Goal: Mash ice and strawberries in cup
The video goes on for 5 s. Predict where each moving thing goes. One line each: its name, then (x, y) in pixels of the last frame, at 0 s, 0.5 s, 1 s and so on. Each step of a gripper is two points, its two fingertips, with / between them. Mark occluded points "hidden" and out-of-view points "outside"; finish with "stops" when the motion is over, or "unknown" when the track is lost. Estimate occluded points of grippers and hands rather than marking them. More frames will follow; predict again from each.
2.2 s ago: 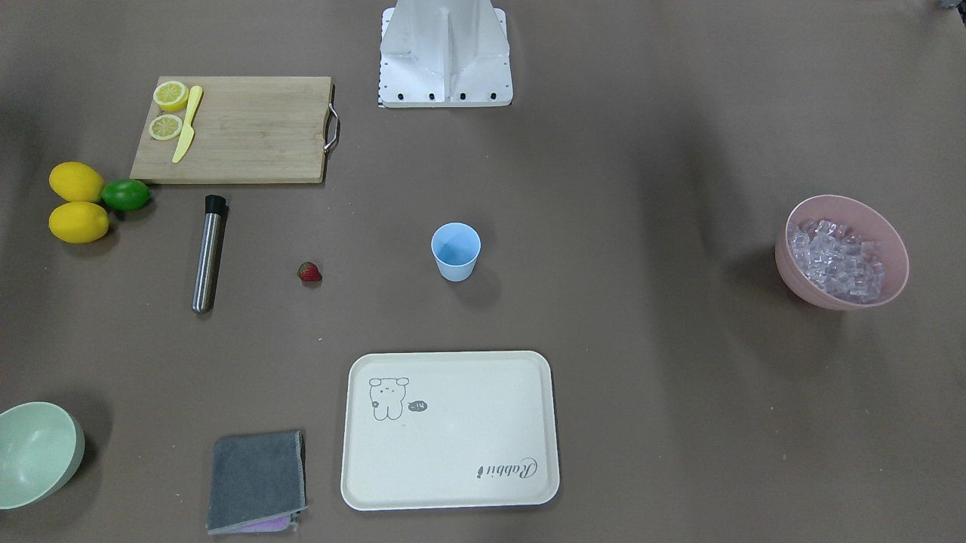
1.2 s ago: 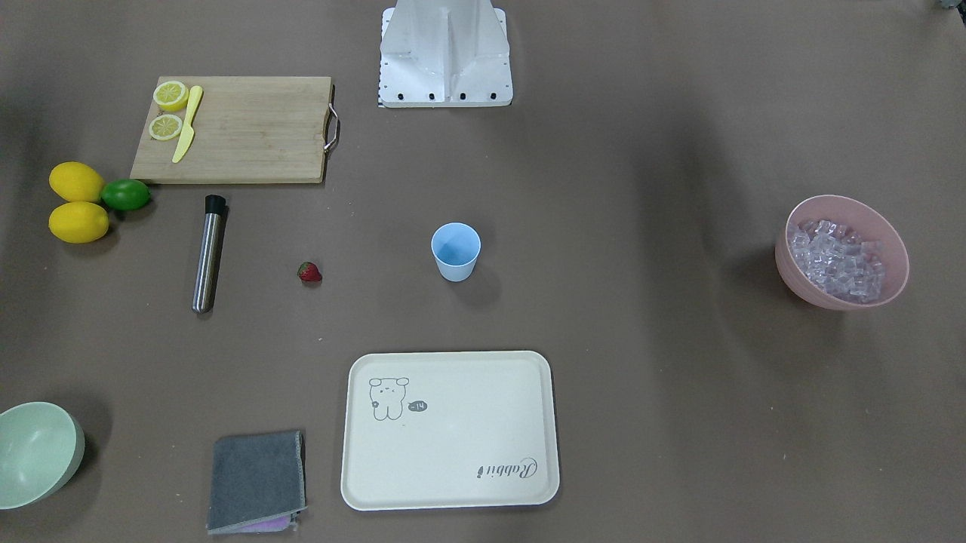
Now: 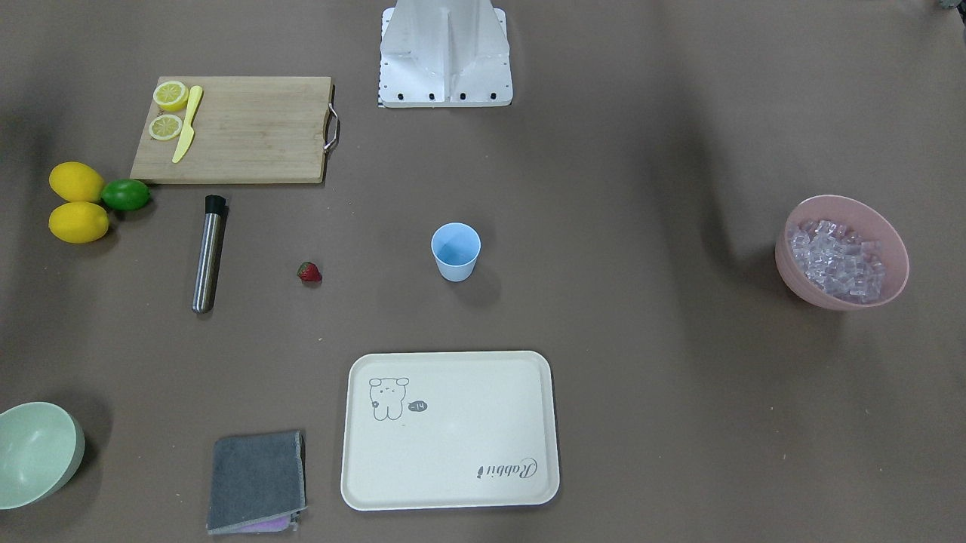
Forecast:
robot's left gripper: outside outside outside outside/(962, 214) (944, 243)/(886, 233) (895, 251)/(841, 241) (882, 253)/(830, 243) (877, 256)/(825, 245) (871, 259)/(820, 244) (870, 260)/(818, 243) (862, 261)/(811, 244)

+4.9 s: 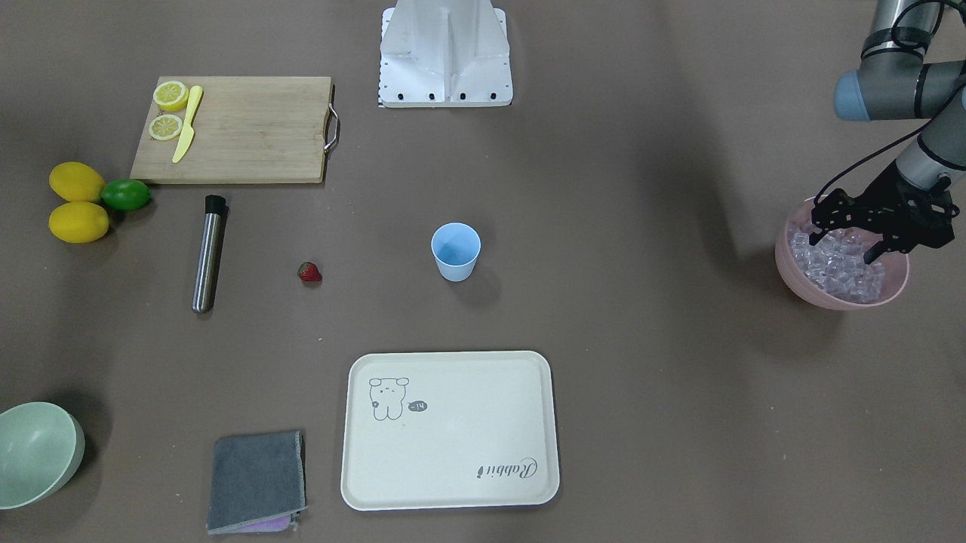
robot's left gripper: (864, 260)/(813, 243) (860, 261)/(809, 245) (855, 259)/(811, 245) (849, 258)/(817, 247) (830, 252)/(830, 252) (831, 239)/(831, 239) (848, 232)/(843, 230) (900, 235)/(850, 220) (892, 243)/(843, 228) (859, 246)/(819, 230) (846, 248)/(810, 227)

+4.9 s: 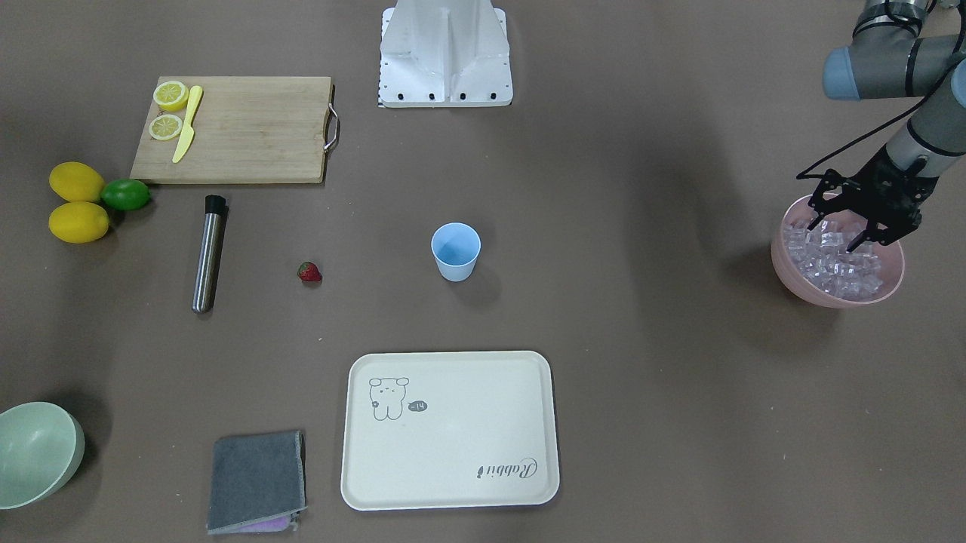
clear ice cube: (832, 238) (832, 238) (832, 238) (834, 238) (836, 237) (844, 236) (785, 235) (671, 234) (557, 232) (504, 226) (461, 218)
robot's left gripper: (848, 248)/(811, 228) (840, 246)/(807, 224) (842, 246)/(811, 224) (841, 246)/(815, 227) (841, 244)/(825, 232) (856, 241)/(839, 229) (837, 246)/(818, 236) (720, 251)/(702, 246) (559, 234)/(541, 231) (479, 222)/(461, 220) (466, 218)/(449, 215)

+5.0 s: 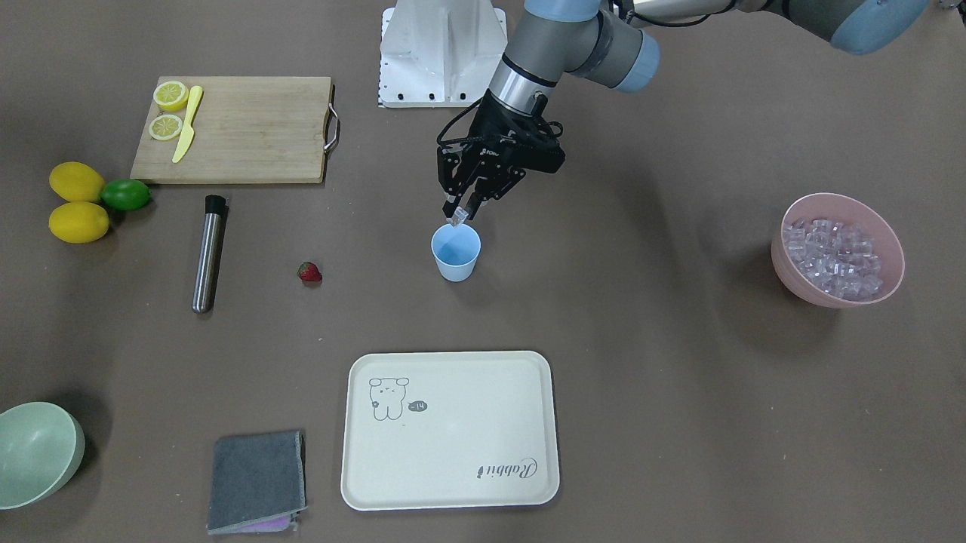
clear ice cube: (459, 217) (460, 236) (462, 253) stops
robot's left gripper: (466, 218)/(449, 216) (472, 229)/(455, 227) (486, 226)/(446, 222) (546, 210)/(490, 206) (680, 222)/(621, 209) (828, 231)/(766, 213) (876, 236)/(818, 215) (886, 256)/(836, 228) (892, 262)/(852, 232) (890, 265)/(855, 233) (891, 266)/(860, 234)

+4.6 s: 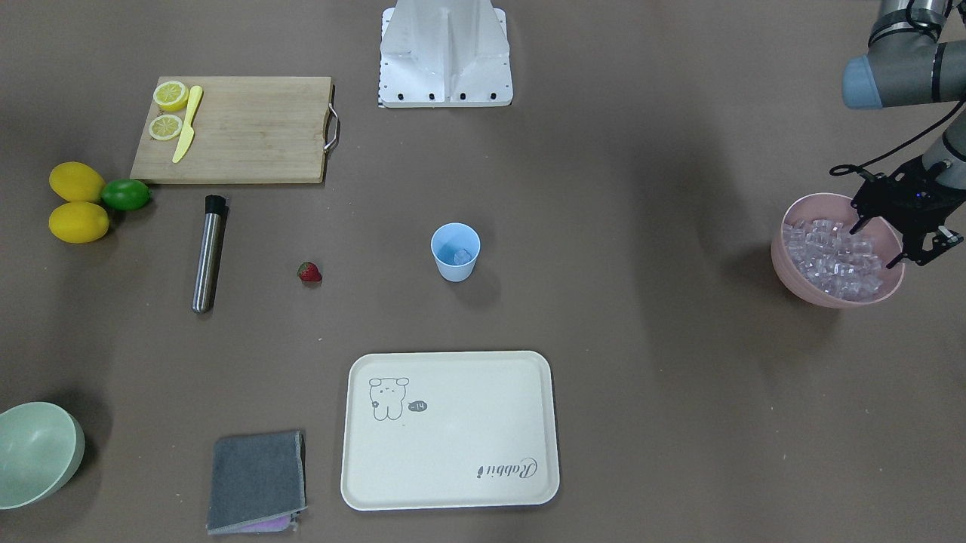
clear ice cube: (862, 247) (862, 247) (862, 247) (861, 248) (858, 250) (856, 251) (850, 250) (842, 246) (831, 243) (788, 239) (671, 233)
robot's left gripper: (890, 265)/(856, 233) (891, 266)/(860, 233) (892, 266)/(860, 231) (890, 269)/(859, 236) (887, 271)/(858, 239) (868, 262)/(856, 248) (856, 256)/(847, 245) (854, 254)/(846, 243) (854, 245)/(843, 233) (808, 245)/(794, 236) (673, 244)/(660, 241)

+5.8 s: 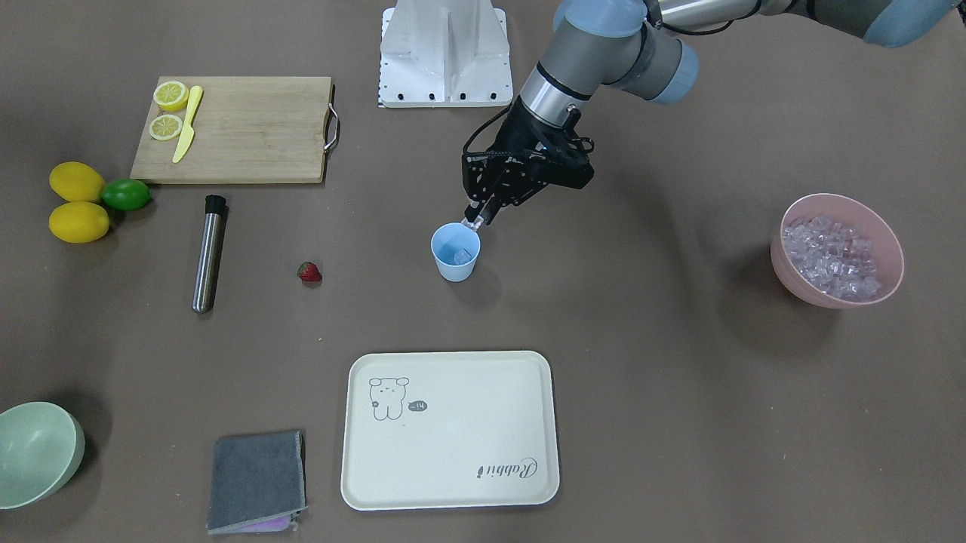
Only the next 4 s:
clear ice cube: (474, 222) (466, 233) (458, 244) (450, 255) stops
robot's left gripper: (480, 222)/(467, 220) (466, 234)/(454, 233) (477, 232)/(444, 228) (514, 216)/(461, 210) (603, 199)/(545, 194) (735, 201)/(673, 191) (862, 222)/(796, 204) (910, 250)/(846, 234) (942, 262)/(884, 259)

